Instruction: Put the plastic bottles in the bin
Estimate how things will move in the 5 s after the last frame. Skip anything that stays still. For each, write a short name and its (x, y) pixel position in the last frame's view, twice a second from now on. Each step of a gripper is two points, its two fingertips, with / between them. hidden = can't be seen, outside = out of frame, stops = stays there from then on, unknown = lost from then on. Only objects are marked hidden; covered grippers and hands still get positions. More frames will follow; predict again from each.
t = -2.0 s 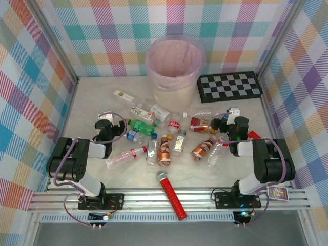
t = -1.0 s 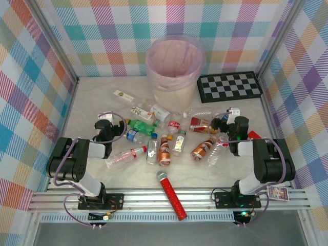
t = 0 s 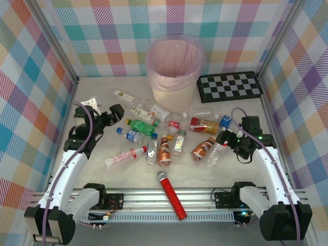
clear bottle with red label and white cap: (219, 148) (219, 148) (219, 146) (221, 128) (221, 76) (192, 40) (180, 52) (174, 76) stops
robot's left gripper: (105, 113)/(120, 107) (119, 121)/(130, 112) (122, 122)/(132, 113) (121, 119)/(133, 110) (120, 133)/(135, 126) (110, 149)/(129, 144) (108, 159)/(128, 155) (110, 156)/(130, 155) (116, 155)/(135, 157) (120, 157)/(133, 159) (124, 153)/(134, 154)
robot's right gripper: (219, 140)/(235, 150) (213, 145)/(226, 155) (215, 145)/(223, 151) (220, 130)/(227, 135) (219, 77)/(225, 80) (192, 38)/(197, 41) (169, 57)/(175, 58) (169, 58)/(185, 58) (187, 68)/(206, 67) (199, 83)/(218, 84) (204, 92)/(222, 94)

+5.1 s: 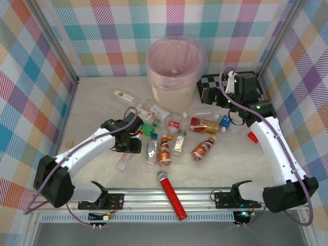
clear bottle with red cap: (129, 152) (143, 100) (165, 51) hidden hidden hidden (181, 75) stops
bottle with blue label and white cap: (229, 122) (229, 122) hidden hidden hidden (229, 122) (229, 122) (228, 122) (229, 121) (238, 110) (236, 87)
robot's left gripper: (127, 149)/(137, 150) (141, 98)/(149, 100) (162, 50)/(169, 50) (171, 57)/(179, 58) (168, 64)/(183, 66) (163, 47)/(181, 50) (132, 89)/(151, 91) (119, 137)/(137, 133) (118, 140)/(135, 135) (120, 141)/(137, 136) (122, 142)/(138, 135)
robot's right gripper: (206, 94)/(225, 97) (218, 110)/(235, 118) (215, 124)/(229, 134) (214, 127)/(229, 137) (216, 128)/(231, 139) (229, 121)/(240, 138) (235, 118)/(236, 135) (232, 116)/(232, 132) (233, 118)/(233, 129) (244, 108)/(245, 118) (250, 83)/(254, 94)

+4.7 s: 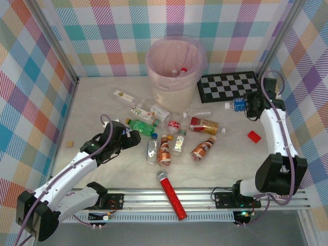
bottle with blue label and white cap: (242, 105) (232, 75) (193, 58) (172, 65) hidden hidden hidden hidden hidden hidden hidden
bottle with blue label and blue cap: (124, 132) (124, 132) (124, 132) (124, 132) (124, 132) (123, 132) (121, 132) (120, 131) (119, 122) (125, 88) (153, 55)
robot's left gripper: (119, 142)/(136, 136) (123, 142)/(138, 133) (122, 142)/(136, 132) (123, 146)/(137, 136) (124, 143)/(139, 134) (124, 142)/(136, 130) (126, 140)/(137, 129) (129, 140)/(136, 132) (122, 135)/(130, 128) (129, 101)/(138, 98) (155, 67)/(164, 65)
robot's right gripper: (248, 98)/(250, 109) (235, 66)/(241, 74) (190, 50)/(199, 50) (167, 60)/(176, 57) (163, 67)/(177, 61) (169, 58)/(186, 51) (198, 89)/(218, 83) (209, 120)/(228, 121) (211, 121)/(228, 128) (211, 122)/(225, 132) (207, 124)/(220, 134)

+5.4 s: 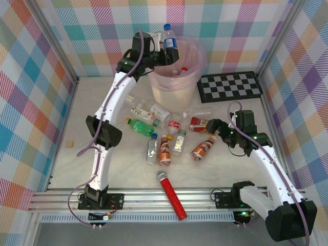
bottle with blue label and blue cap: (170, 44) (173, 54) hidden hidden hidden hidden hidden hidden hidden hidden hidden
bottle with red and gold label: (206, 127) (206, 127) (206, 127) (206, 127) (206, 126) (205, 124) (206, 121) (210, 114) (221, 93) (204, 65) (188, 58)
green bottle with yellow cap: (140, 127) (140, 127) (139, 129) (137, 132) (135, 136) (131, 141) (128, 145) (126, 148) (127, 147) (126, 146) (124, 145)
brown coffee bottle: (203, 149) (203, 149) (203, 149) (203, 149) (203, 149) (202, 143) (205, 146) (210, 154) (211, 155) (207, 152) (208, 152)
robot's left gripper: (170, 56)/(179, 54) (172, 67)/(182, 66) (170, 66)/(183, 65) (147, 65)/(163, 67) (129, 124)/(144, 123) (118, 128)/(135, 125) (115, 146)/(131, 139) (118, 157)/(131, 146) (125, 155)/(135, 144) (127, 153)/(135, 145) (125, 152)/(132, 146)
robot's right gripper: (208, 127)/(221, 136) (211, 130)/(224, 140) (217, 128)/(227, 143) (217, 121)/(220, 138) (213, 115)/(214, 131) (208, 116)/(209, 131) (208, 118)/(208, 128) (215, 110)/(216, 119) (223, 88)/(227, 95) (204, 62)/(211, 64) (181, 54)/(190, 53)

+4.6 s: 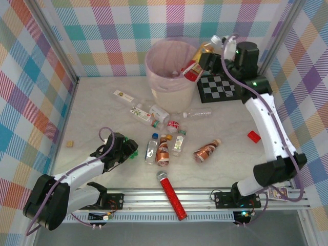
bottle with red and gold label: (201, 59) (184, 58) (177, 63) (176, 69) stops
green bottle with yellow cap: (126, 146) (124, 145) (123, 144) (121, 142) (116, 121) (129, 93) (147, 66) (162, 49) (166, 54) (163, 74) (163, 74)
robot's left gripper: (127, 153)/(135, 146) (125, 153)/(132, 146) (123, 153)/(130, 147) (122, 150)/(129, 145) (116, 134)/(124, 129) (127, 90)/(137, 88) (146, 59)/(156, 58) (160, 59)/(169, 58) (163, 64)/(173, 63) (163, 61)/(177, 60) (134, 65)/(152, 65)
robot's right gripper: (199, 57)/(207, 59) (179, 55)/(187, 53) (171, 66)/(181, 63) (169, 69)/(185, 63) (190, 56)/(212, 50) (217, 107)/(235, 114) (210, 143)/(223, 156) (207, 149)/(218, 162) (204, 145)/(215, 158) (204, 145)/(214, 158) (205, 147)/(213, 156)

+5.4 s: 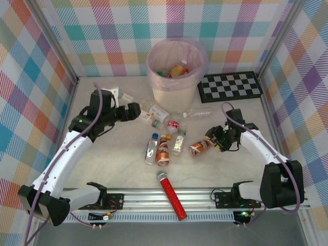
brown coffee bottle: (202, 146) (201, 143) (209, 125) (219, 81) (201, 48) (184, 56) (172, 71) (170, 73) stops
clear bottle with blue cap: (152, 150) (152, 150) (152, 150) (152, 150) (152, 150) (152, 150) (152, 148) (152, 141) (156, 135) (164, 129) (173, 123)
robot's left gripper: (121, 110)/(137, 108) (123, 132)/(138, 128) (125, 138)/(140, 132) (139, 146)/(152, 141) (144, 151)/(157, 149) (145, 152)/(158, 151) (146, 153)/(156, 153) (146, 152)/(153, 152) (153, 134)/(160, 135) (168, 128)/(173, 130) (173, 126)/(178, 128)
robot's right gripper: (207, 137)/(214, 146) (195, 141)/(205, 150) (200, 129)/(208, 136) (214, 79)/(222, 84) (194, 46)/(202, 48) (173, 59)/(181, 57) (167, 63)/(182, 57) (179, 61)/(197, 53) (193, 114)/(209, 112) (180, 116)/(190, 119) (176, 114)/(183, 119)

